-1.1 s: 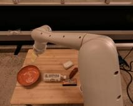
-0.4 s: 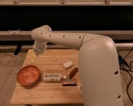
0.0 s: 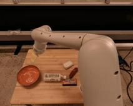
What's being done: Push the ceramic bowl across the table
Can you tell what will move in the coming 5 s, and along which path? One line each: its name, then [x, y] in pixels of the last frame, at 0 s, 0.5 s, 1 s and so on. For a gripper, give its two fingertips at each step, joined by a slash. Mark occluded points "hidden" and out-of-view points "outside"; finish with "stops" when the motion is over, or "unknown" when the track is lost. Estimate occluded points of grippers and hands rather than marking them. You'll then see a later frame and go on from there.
orange ceramic bowl: [28, 75] [28, 75] [28, 75] [28, 75] [28, 75] [28, 75] [28, 75] [31, 73] [35, 68] [40, 64] [43, 61]
robot's right gripper: [32, 64]/[42, 54] [32, 64]/[42, 54] [32, 64]/[42, 54] [29, 69]/[37, 59] [24, 76]/[32, 66] [22, 82]/[29, 72] [23, 82]/[31, 72] [27, 76]/[35, 67] [31, 71]/[40, 62] [37, 66]/[45, 58] [42, 62]/[51, 55]

